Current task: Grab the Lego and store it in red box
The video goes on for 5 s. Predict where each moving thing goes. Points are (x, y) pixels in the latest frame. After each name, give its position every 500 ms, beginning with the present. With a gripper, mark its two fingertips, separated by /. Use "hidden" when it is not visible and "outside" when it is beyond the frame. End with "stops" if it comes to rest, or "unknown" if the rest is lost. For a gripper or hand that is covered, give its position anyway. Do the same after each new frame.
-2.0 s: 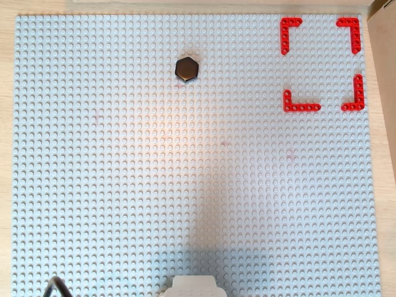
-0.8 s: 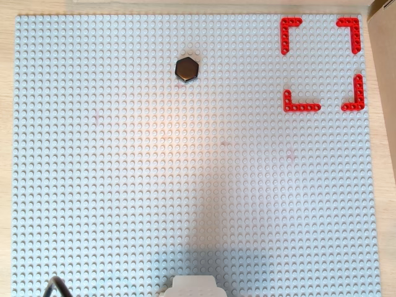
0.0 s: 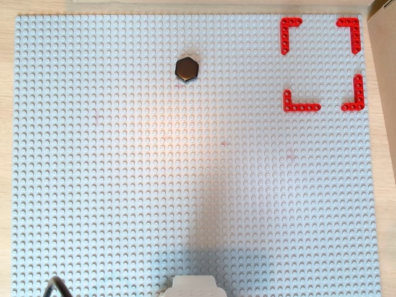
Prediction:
white robot gripper: outside outside outside outside outside (178, 62)/(193, 62) (154, 64)/(180, 62) (158, 65)/(188, 63) (171, 65)/(202, 65) (183, 65)/(217, 66) (182, 66)/(213, 68)

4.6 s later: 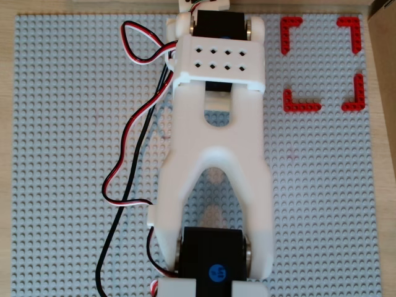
white robot gripper: (186, 65)/(220, 67) (181, 67)/(212, 68) (177, 68)/(204, 69) (173, 69)/(198, 69) (174, 66)/(199, 66) (248, 67)/(272, 72) (308, 69)/(332, 79) (315, 72)/(339, 82) (322, 76)/(346, 85) (312, 69)/(346, 84) (281, 77)/(329, 88)

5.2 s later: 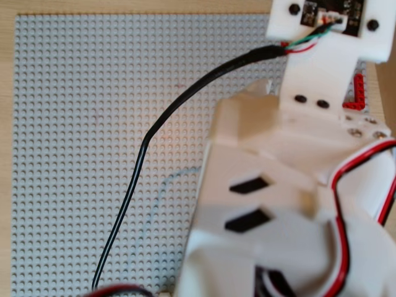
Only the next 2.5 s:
white robot gripper: (269, 80)/(322, 90) (243, 223)/(265, 232) outside outside outside outside

